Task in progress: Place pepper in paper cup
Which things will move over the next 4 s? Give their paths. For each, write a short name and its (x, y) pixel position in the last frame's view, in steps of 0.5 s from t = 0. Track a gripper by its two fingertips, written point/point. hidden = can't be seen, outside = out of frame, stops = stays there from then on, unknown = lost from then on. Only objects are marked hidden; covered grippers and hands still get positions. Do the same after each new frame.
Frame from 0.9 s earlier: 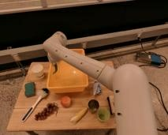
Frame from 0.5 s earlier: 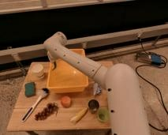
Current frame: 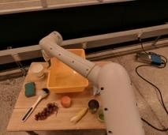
green chili pepper: (49, 64) (45, 64) (42, 65) (41, 65) (39, 65) (38, 67) (38, 69) (37, 70) (37, 70)
robot's right gripper: (48, 59)/(49, 59) (44, 59)/(45, 59) (41, 60)/(42, 59) (39, 60)/(40, 59) (37, 60)/(38, 60) (31, 66)/(41, 59) (30, 67)/(43, 59) (31, 67)/(45, 58) (31, 67)/(45, 58)

